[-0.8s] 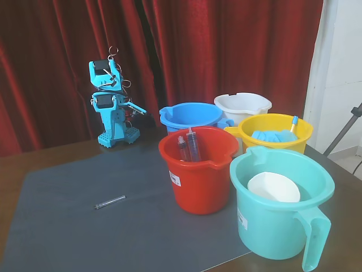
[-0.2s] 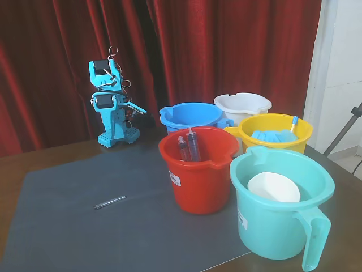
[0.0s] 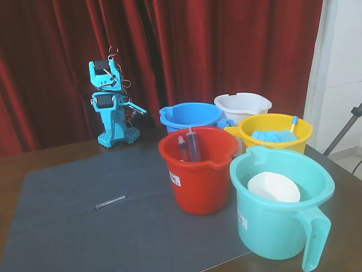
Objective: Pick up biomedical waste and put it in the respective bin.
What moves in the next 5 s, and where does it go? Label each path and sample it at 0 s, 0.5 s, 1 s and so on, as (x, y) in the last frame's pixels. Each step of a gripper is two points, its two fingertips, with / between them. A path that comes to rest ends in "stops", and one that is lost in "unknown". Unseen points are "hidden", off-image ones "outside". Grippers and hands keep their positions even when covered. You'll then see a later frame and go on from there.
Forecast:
gripper: (114, 142)/(114, 142) (114, 142)/(114, 142) (114, 143)/(114, 143) (103, 136)/(102, 135) (98, 133)/(97, 134) (102, 189)/(101, 192) (102, 192)/(101, 195) (102, 194)/(101, 205) (106, 197)/(106, 205) (105, 206)/(104, 211) (107, 213)/(107, 214)

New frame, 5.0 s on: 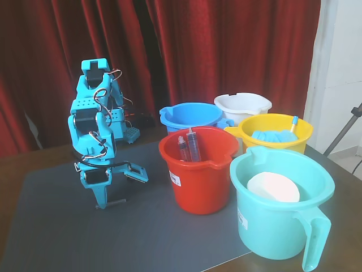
clear capped needle: (110, 204) (88, 162) (146, 119) (203, 77) (241, 65) (247, 84) (247, 83) hidden hidden hidden hidden
gripper: (107, 213)/(107, 214) (84, 166)/(83, 167) (183, 77)/(182, 76) (220, 54)/(219, 54) (242, 76)/(242, 76) (244, 90)/(245, 90) (246, 88)/(246, 87) (247, 84)/(253, 81) (206, 36)/(206, 36) (115, 104)/(115, 104) (113, 146)/(113, 146)

